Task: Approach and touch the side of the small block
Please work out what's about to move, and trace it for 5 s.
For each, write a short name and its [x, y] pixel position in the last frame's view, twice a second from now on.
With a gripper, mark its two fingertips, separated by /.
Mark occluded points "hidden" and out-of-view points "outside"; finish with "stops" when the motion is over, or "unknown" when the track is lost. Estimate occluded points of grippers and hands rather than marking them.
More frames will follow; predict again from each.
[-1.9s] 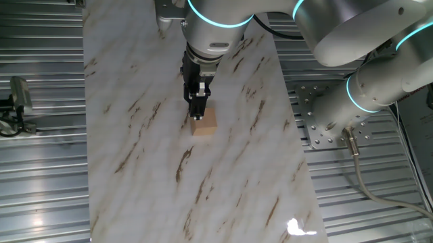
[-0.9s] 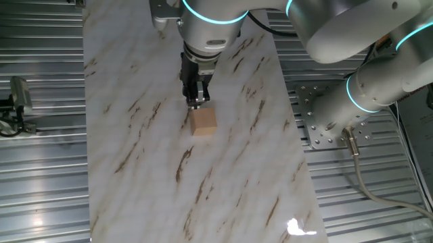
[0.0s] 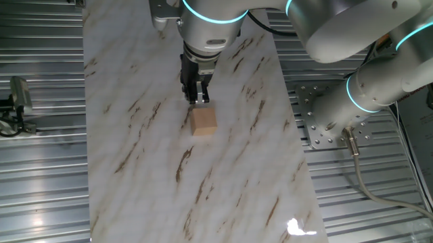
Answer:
gripper: [190, 99]/[190, 99] [188, 100]/[188, 100] [185, 104]/[185, 104] [184, 108]/[184, 108] [182, 112]/[182, 112] [181, 116]/[181, 116] stops

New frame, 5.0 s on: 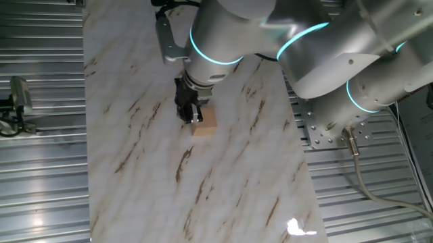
gripper: [181, 117]/[181, 117] [180, 117]/[180, 117] [181, 117]/[181, 117] [182, 117]/[182, 117] [182, 117]/[182, 117] [183, 116]/[183, 116] [181, 117]/[181, 117] [181, 117]/[181, 117] [178, 118]/[178, 118] [176, 122]/[176, 122] [182, 126]/[182, 126]

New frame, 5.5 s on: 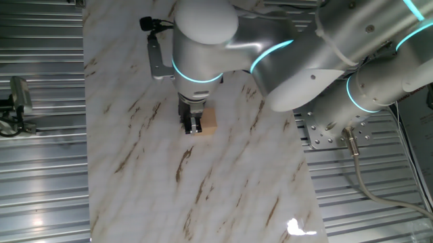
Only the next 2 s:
gripper: [187, 126]/[187, 126] [193, 126]/[193, 126] [182, 125]/[182, 125] [176, 126]/[176, 126] [176, 126]/[176, 126]

